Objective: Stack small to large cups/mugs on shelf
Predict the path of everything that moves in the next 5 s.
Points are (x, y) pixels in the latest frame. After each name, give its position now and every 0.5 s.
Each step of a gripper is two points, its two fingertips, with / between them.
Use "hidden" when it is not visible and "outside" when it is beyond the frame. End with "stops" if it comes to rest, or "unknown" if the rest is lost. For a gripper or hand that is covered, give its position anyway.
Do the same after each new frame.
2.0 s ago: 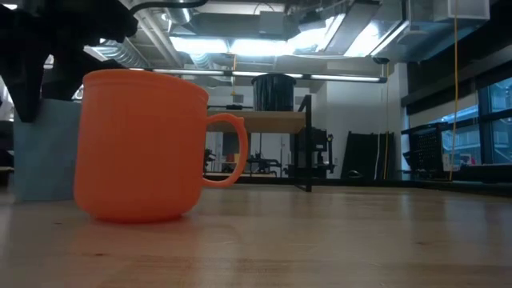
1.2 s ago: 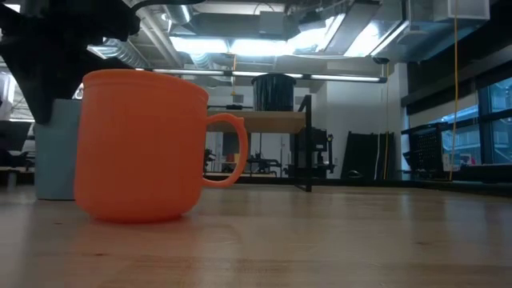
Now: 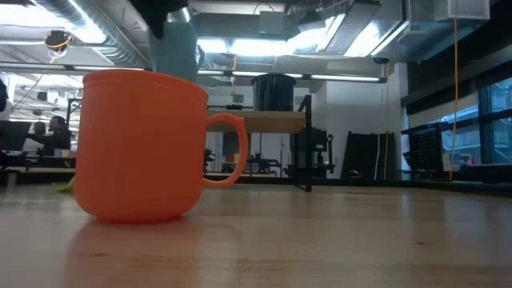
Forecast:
light blue cup: (174, 53) (198, 70) (200, 84) (203, 86) (205, 87) (202, 89) (206, 89) stops
robot's left gripper: (158, 38)/(157, 38) (188, 55)/(187, 54) (197, 72)/(197, 72) (199, 73)/(198, 73) (202, 73)/(200, 72) (199, 79)/(198, 78) (203, 77)/(202, 76) (203, 76)/(201, 75) (202, 52)/(201, 50) outside outside
robot's right gripper: outside outside outside outside outside outside outside outside outside outside outside/(265, 14)

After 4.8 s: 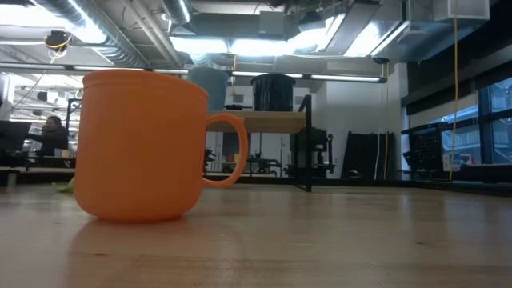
orange mug: (148, 146) (148, 146) (148, 146) (148, 146) (148, 146) (148, 146) (148, 147) (147, 131) (144, 91) (141, 50) (145, 61)
robot's left gripper: outside outside (79, 10)/(62, 0) (97, 33)/(68, 17) (92, 72)/(59, 63) (104, 71)/(73, 62) (101, 105)/(70, 98) (99, 117)/(86, 114) (104, 96)/(103, 96) (143, 30)/(143, 30) (132, 45)/(132, 45)
robot's right gripper: outside/(275, 9) outside/(288, 12) outside/(322, 8) outside/(332, 4) outside outside outside outside outside outside outside

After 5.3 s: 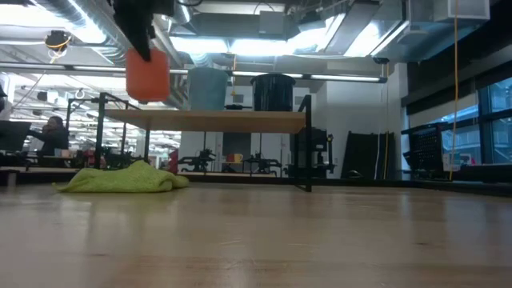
orange mug: (148, 74) (153, 87) stops
robot's left gripper: (146, 61)/(146, 61) (153, 75)/(153, 75) (154, 77)/(154, 76) (159, 64)/(159, 60) outside outside outside (113, 33)/(109, 23) (95, 96)/(92, 90) (97, 125)/(95, 121) (93, 133)/(91, 129)
robot's right gripper: outside outside outside outside outside outside (396, 16)/(399, 27) (398, 44)/(401, 54) (395, 100)/(399, 112) (401, 133)/(404, 142) (405, 147)/(407, 154)

